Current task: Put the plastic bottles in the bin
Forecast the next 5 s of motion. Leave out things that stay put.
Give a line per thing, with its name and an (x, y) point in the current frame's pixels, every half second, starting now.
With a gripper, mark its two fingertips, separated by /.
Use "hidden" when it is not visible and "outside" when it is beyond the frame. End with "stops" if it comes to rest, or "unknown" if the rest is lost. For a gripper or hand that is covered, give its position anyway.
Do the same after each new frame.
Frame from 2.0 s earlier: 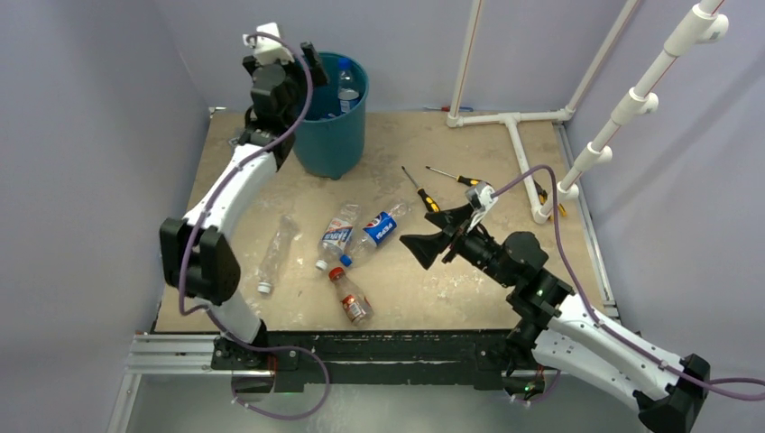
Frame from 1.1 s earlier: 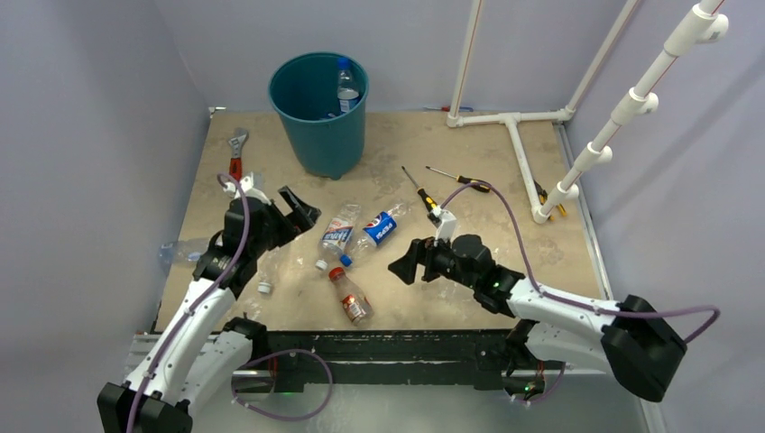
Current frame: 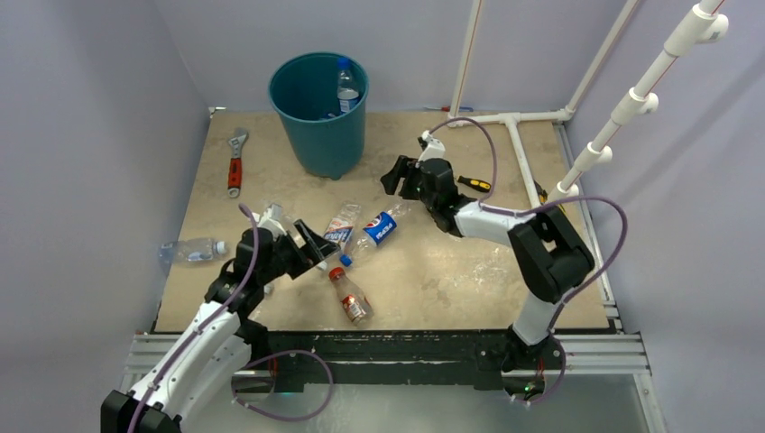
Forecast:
Pepsi bottle with blue cap: (375, 232) (380, 240) (385, 248) (389, 245) (394, 239) (396, 237) (398, 238) (398, 238) (397, 238) (397, 238) (401, 233)
robot's left gripper: (319, 259)/(338, 246) (342, 265)/(361, 255) (359, 270)/(380, 263) (368, 251)/(389, 244) (365, 249)/(386, 243) (371, 245)/(393, 240) (380, 242)/(400, 237) (369, 226)/(393, 222) (337, 228)/(363, 223) (328, 228)/(355, 223) (324, 223)/(352, 218)
robot's right gripper: (383, 178)/(404, 180) (395, 201)/(410, 201) (412, 226)/(426, 226) (412, 218)/(430, 218) (405, 198)/(422, 199) (411, 232)/(428, 232) (404, 253)/(421, 248) (402, 239)/(429, 234) (384, 244)/(411, 237) (385, 251)/(406, 244) (391, 240)/(407, 234)

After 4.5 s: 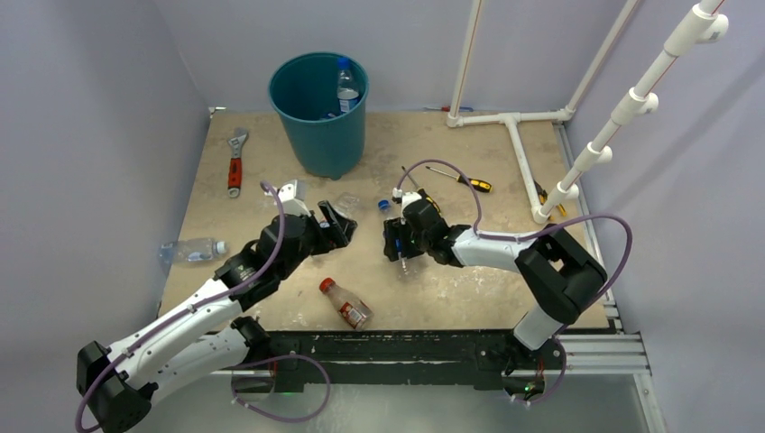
Pepsi bottle with blue cap: (397, 238) (402, 233) (407, 227) (410, 224) (410, 224) (399, 201) (373, 158) (303, 64) (310, 76) (318, 96) (314, 99)
robot's left gripper: (327, 228)/(354, 223) (324, 221)/(352, 216) (343, 167)/(370, 176) (387, 167)/(406, 182) (398, 174)/(408, 183) (401, 176)/(408, 182) (350, 102)/(364, 106) (271, 19)/(286, 16) (283, 31)/(297, 29) (299, 60)/(312, 58) (301, 65)/(326, 63)
robot's right gripper: (386, 251)/(406, 244) (391, 238)/(407, 232) (398, 241)/(407, 228) (403, 241)/(411, 225) (403, 241)/(411, 225) (400, 245)/(412, 222) (402, 246)/(419, 216) (407, 256)/(423, 231) (407, 262)/(422, 240) stops

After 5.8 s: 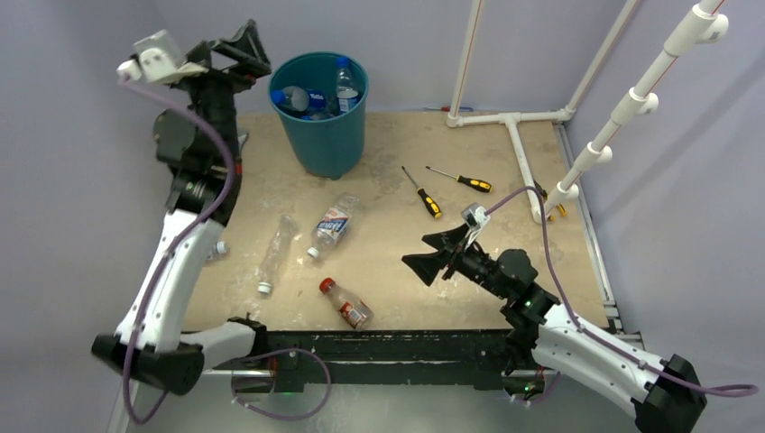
small bottle with red cap: (347, 304) (347, 304) (347, 304) (347, 304) (347, 304) (347, 303) (368, 275) (383, 255) stops
robot's left gripper: (208, 38)/(252, 21) (269, 161)/(299, 146) (285, 215)/(316, 203) (276, 229)/(308, 218) (272, 229)/(305, 219) (278, 226)/(309, 216) (292, 188)/(321, 183) (344, 194)/(355, 204) (367, 201)/(376, 214) (378, 211)/(385, 223) (385, 220)/(391, 232)
robot's right gripper: (403, 256)/(422, 237) (396, 271)/(413, 253) (372, 306)/(391, 285) (338, 309)/(360, 286) (344, 315)/(363, 295) (347, 314)/(362, 298) (357, 280)/(372, 263) (376, 270)/(387, 252) (376, 265)/(387, 248) (372, 269)/(384, 251) (370, 271)/(382, 253)

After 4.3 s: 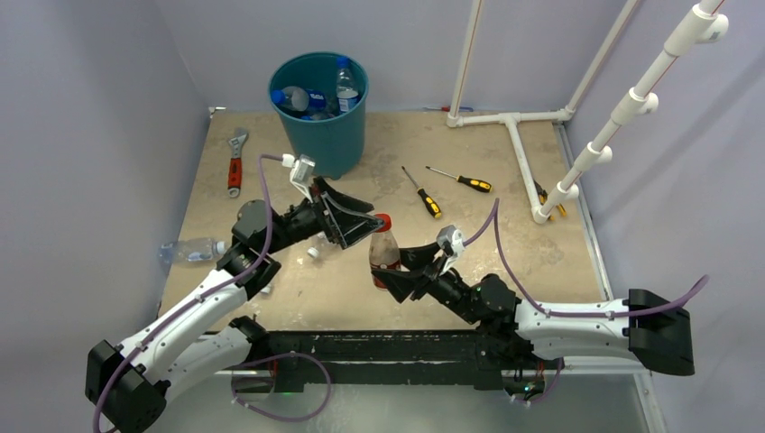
small bottle with red cap: (385, 252) (382, 253) (379, 254) (357, 230) (328, 175) (306, 110) (298, 69) (308, 73) (316, 81) (321, 99) (325, 109)
robot's left gripper: (374, 205)/(384, 220) (382, 217)/(387, 227) (387, 225)/(391, 233) (371, 211)/(379, 217) (305, 142)/(322, 146) (288, 81)/(307, 80) (284, 27)/(302, 25) (299, 35)/(315, 35) (307, 57)/(322, 57) (312, 62)/(326, 63) (302, 56)/(333, 55)
robot's right gripper: (374, 268)/(386, 250) (372, 271)/(383, 253) (369, 271)/(381, 253) (355, 272)/(376, 244) (382, 250)/(407, 227) (379, 258)/(407, 237) (388, 263)/(414, 242) (394, 268)/(421, 248) (389, 271)/(416, 251) stops

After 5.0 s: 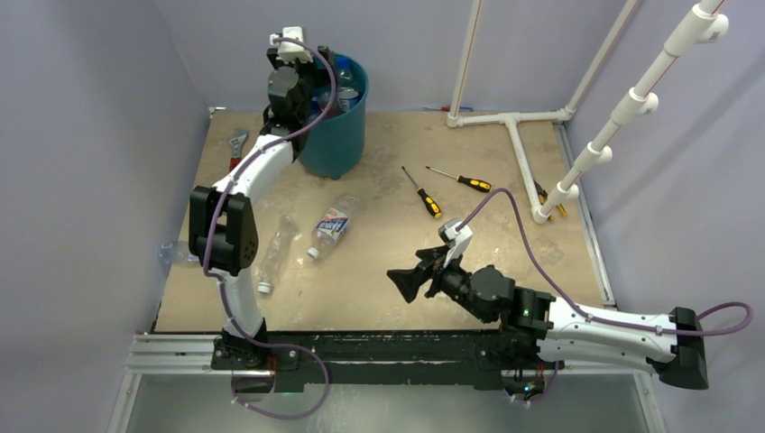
clear labelled bottle with white cap: (332, 226) (332, 226) (332, 226) (332, 226) (332, 226) (333, 228) (333, 230) (337, 236) (342, 240) stops
robot's left gripper: (299, 53)/(331, 52) (255, 59)/(289, 50) (314, 211)/(343, 207) (317, 244)/(340, 233) (323, 248)/(336, 240) (325, 259)/(333, 254) (325, 263)/(332, 259) (327, 262)/(335, 258) (327, 258)/(337, 253) (331, 252)/(341, 246) (347, 250)/(357, 245)
robot's right gripper: (389, 270)/(415, 251) (391, 267)/(417, 248) (382, 268)/(409, 250) (387, 230)/(412, 226) (355, 196)/(375, 198) (343, 181)/(360, 180) (349, 201)/(361, 199) (370, 239)/(381, 236) (365, 212)/(387, 206) (362, 226)/(380, 220) (368, 254)/(382, 245)

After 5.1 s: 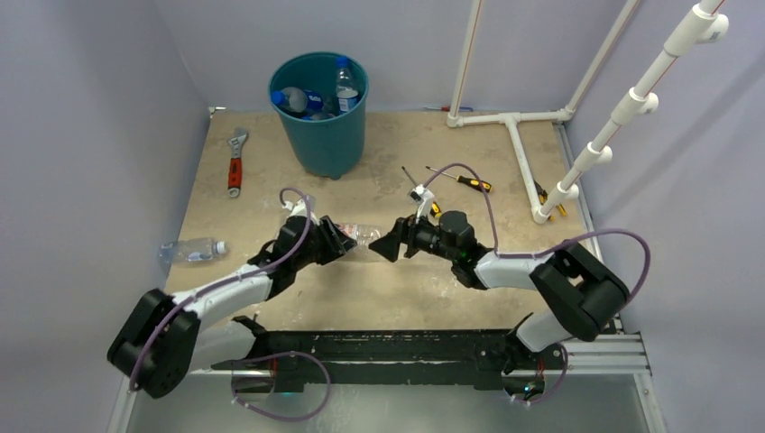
clear labelled bottle with white cap: (345, 236) (344, 237) (342, 238) (348, 236) (355, 235) (361, 234) (368, 235) (376, 237) stops
robot's left gripper: (344, 246)/(354, 242) (321, 253)/(332, 247) (326, 256)/(337, 249) (326, 249)/(337, 242) (317, 253)/(328, 246) (311, 250)/(322, 243) (308, 249)/(321, 241) (310, 205)/(335, 201) (360, 185)/(372, 198) (370, 197)/(377, 209) (373, 201)/(377, 206)
robot's right gripper: (370, 244)/(386, 233) (351, 213)/(370, 208) (354, 246)/(370, 238) (354, 249)/(374, 238) (345, 237)/(373, 228) (347, 247)/(378, 238) (360, 257)/(381, 250) (374, 263)/(387, 247) (378, 268)/(388, 247) (375, 267)/(385, 247) (372, 266)/(382, 245)

